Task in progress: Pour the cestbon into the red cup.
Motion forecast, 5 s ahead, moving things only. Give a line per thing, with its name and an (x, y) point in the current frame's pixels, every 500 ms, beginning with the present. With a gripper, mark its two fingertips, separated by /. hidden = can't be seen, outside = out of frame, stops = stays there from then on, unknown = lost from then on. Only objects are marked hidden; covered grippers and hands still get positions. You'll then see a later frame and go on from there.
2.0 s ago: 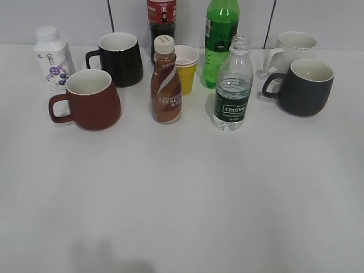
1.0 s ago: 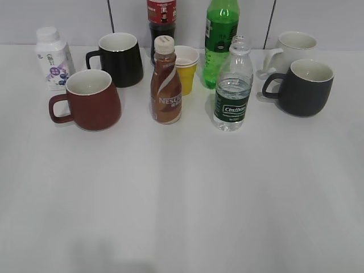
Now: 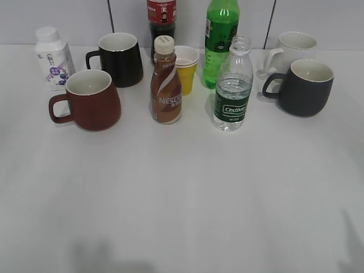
red mug: (88, 100) (88, 100) (88, 100) (88, 100) (88, 100) (92, 99) (93, 94) (81, 84) (95, 112) (128, 136) (148, 145)
clear Cestbon water bottle: (234, 86) (234, 86) (234, 86) (234, 86) (234, 86) (234, 86) (234, 86) (234, 86) (235, 85) (236, 80) (234, 76)
robot's left gripper: outside outside outside (17, 108)/(32, 110) (42, 107)/(58, 111) (57, 99)/(71, 101) (77, 89)/(81, 90) (59, 78)/(62, 79) (66, 95)/(70, 96) (109, 113)/(113, 116) (124, 118)/(128, 121)
robot's right gripper: outside outside (321, 75)/(362, 61) (281, 81)/(315, 68) (278, 80)/(313, 68) (278, 80)/(313, 68) (278, 81)/(312, 68) (241, 111)/(270, 98) (219, 107)/(245, 99) (215, 100)/(235, 93) (220, 86)/(240, 72)

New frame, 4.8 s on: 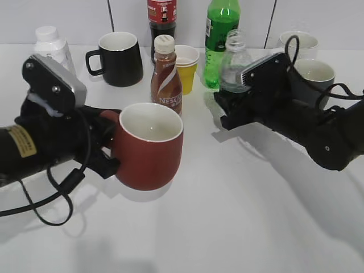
red mug: (143, 146) (160, 142) (172, 145) (176, 149) (179, 144) (179, 142) (180, 146) (181, 152) (180, 152) (178, 146) (167, 129)
clear Cestbon water bottle: (235, 78) (231, 69) (230, 63) (232, 65) (230, 72) (227, 76) (227, 76) (226, 74) (225, 73) (227, 71) (230, 63)
robot's left gripper: (119, 118)/(123, 121) (141, 113)/(144, 115) (150, 116)/(152, 119) (156, 120)/(159, 122) (157, 113)/(160, 116) (158, 113)/(160, 115) (160, 118)/(163, 121) (160, 121)/(163, 123) (160, 122)/(163, 125) (157, 115)/(159, 117) (152, 104)/(155, 106)
robot's right gripper: (218, 95)/(238, 84) (218, 75)/(237, 56) (215, 64)/(231, 40) (220, 70)/(232, 42) (219, 77)/(226, 49) (221, 76)/(224, 49) (223, 73)/(224, 47) (224, 66)/(225, 41) (225, 65)/(225, 39) (225, 67)/(227, 41) (216, 79)/(230, 53)

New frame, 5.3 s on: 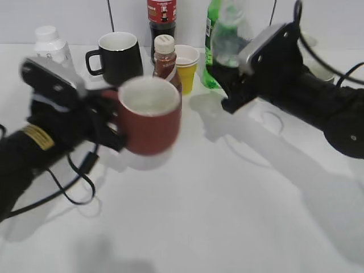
red mug: (144, 115) (90, 85) (84, 85) (89, 89) (94, 92) (97, 94) stops
clear Cestbon water bottle: (231, 47) (253, 28) (256, 32) (247, 46) (239, 59) (232, 72) (230, 74) stops
robot's left gripper: (119, 93)/(122, 95) (55, 72)/(59, 73) (52, 74)/(56, 75) (67, 88)/(71, 88) (57, 88)/(73, 91) (37, 83)/(57, 85) (27, 74)/(47, 74) (27, 97)/(45, 97) outside outside outside
robot's right gripper: (211, 68)/(231, 49) (227, 36)/(250, 30) (233, 43)/(257, 38) (231, 50)/(254, 45) (223, 70)/(244, 63) (212, 91)/(232, 84) (213, 96)/(241, 87) (235, 111)/(263, 101) (295, 116)/(324, 109) (337, 183)/outside outside

